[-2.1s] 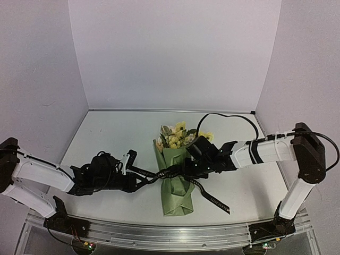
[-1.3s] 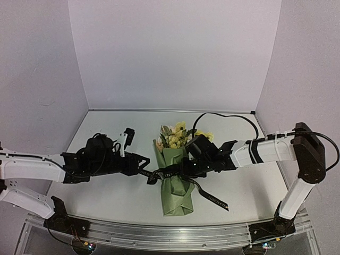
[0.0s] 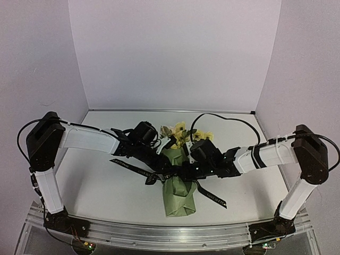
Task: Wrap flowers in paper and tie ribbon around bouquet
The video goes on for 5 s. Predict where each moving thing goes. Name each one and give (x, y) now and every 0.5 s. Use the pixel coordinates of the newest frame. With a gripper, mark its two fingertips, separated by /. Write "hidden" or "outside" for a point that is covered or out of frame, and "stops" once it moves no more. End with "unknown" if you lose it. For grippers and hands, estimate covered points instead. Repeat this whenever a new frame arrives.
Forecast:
robot's left gripper: (168, 167)/(172, 169) (172, 170)/(172, 170) (171, 167)/(172, 167) (171, 168)/(172, 168) (170, 168)/(172, 169) (166, 158)/(171, 162) (157, 154)/(161, 155) (158, 161)/(161, 162) (162, 163)/(164, 164) stops
robot's right gripper: (178, 174)/(179, 174) (178, 173)/(178, 173) (174, 167)/(174, 167) (171, 167)/(171, 167) (171, 166)/(171, 166) (170, 166)/(170, 166) (170, 166)/(170, 166) (167, 165)/(167, 165) stops

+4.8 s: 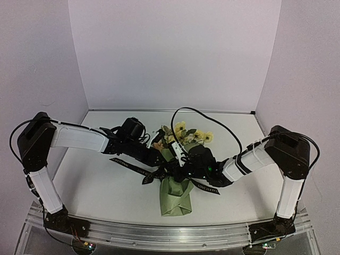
robot's left gripper: (162, 162)/(166, 163) (162, 162)/(167, 164) (164, 165)/(166, 165) (165, 161)/(165, 161) (166, 163)/(167, 163) (167, 169)/(168, 169) stops
robot's right gripper: (166, 167)/(166, 167) (166, 167)/(166, 167) (166, 167)/(166, 167) (167, 167)/(167, 166) (167, 164)/(167, 164) (168, 162)/(168, 162) (168, 165)/(171, 163) (170, 167)/(175, 163) (172, 165)/(180, 162) (176, 163)/(185, 162) (180, 162)/(189, 161)

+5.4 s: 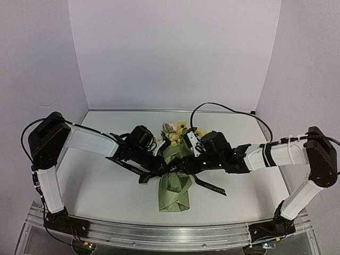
robot's left gripper: (168, 170)/(169, 171) (168, 171)/(169, 171) (168, 169)/(169, 169) (169, 167)/(169, 167) (169, 163)/(170, 163) (171, 164)/(171, 165) (170, 171)/(170, 171) stops
robot's right gripper: (177, 165)/(185, 162) (179, 168)/(184, 166) (182, 167)/(182, 167) (180, 167)/(180, 167) (176, 164)/(176, 164) (174, 163)/(174, 163) (172, 161)/(172, 161) (173, 164)/(175, 164) (173, 165)/(177, 163) (172, 161)/(178, 161) (174, 159)/(179, 159)

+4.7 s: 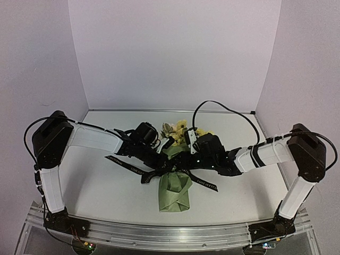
robot's left gripper: (171, 169)/(172, 169) (171, 169)/(172, 169) (171, 169)/(172, 169) (171, 169)/(172, 169) (171, 166)/(174, 167) (168, 157)/(174, 159) (169, 161)/(177, 164) (172, 163)/(172, 163) (177, 157)/(177, 157) (174, 160)/(174, 160) (171, 164)/(171, 164)
robot's right gripper: (173, 159)/(179, 159) (176, 159)/(177, 159) (177, 161)/(177, 161) (180, 166)/(180, 166) (181, 169)/(181, 169) (180, 168)/(180, 168) (180, 168)/(180, 168) (181, 168)/(181, 168) (187, 167)/(187, 167) (191, 164)/(191, 164) (195, 163)/(195, 163)

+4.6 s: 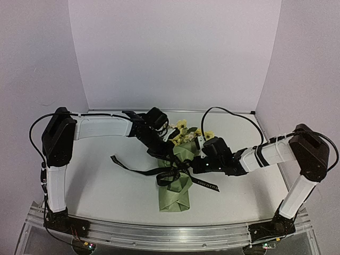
robot's right gripper: (191, 164)/(191, 164) (195, 163)/(195, 163) (191, 163)/(197, 163) (187, 170)/(197, 169) (179, 171)/(189, 167) (174, 161)/(184, 160) (177, 164)/(186, 163) (171, 164)/(180, 162) (173, 168)/(180, 167) (181, 163)/(182, 163) (194, 160)/(194, 160)

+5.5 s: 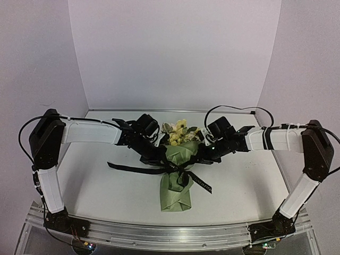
robot's left gripper: (168, 166)/(168, 166) (164, 170)/(164, 170) (165, 169)/(165, 169) (165, 169)/(165, 169) (166, 167)/(166, 167) (165, 167)/(165, 167) (162, 163)/(162, 163) (158, 165)/(158, 165) (150, 169)/(150, 168) (153, 159)/(153, 159) (145, 167)/(145, 167)
robot's right gripper: (194, 161)/(194, 161) (193, 169)/(195, 169) (192, 167)/(199, 167) (191, 188)/(196, 183) (184, 183)/(189, 178) (185, 178)/(185, 178) (189, 175)/(189, 175) (202, 178)/(202, 178) (208, 170)/(208, 170) (212, 170)/(213, 170) (206, 189)/(206, 188)

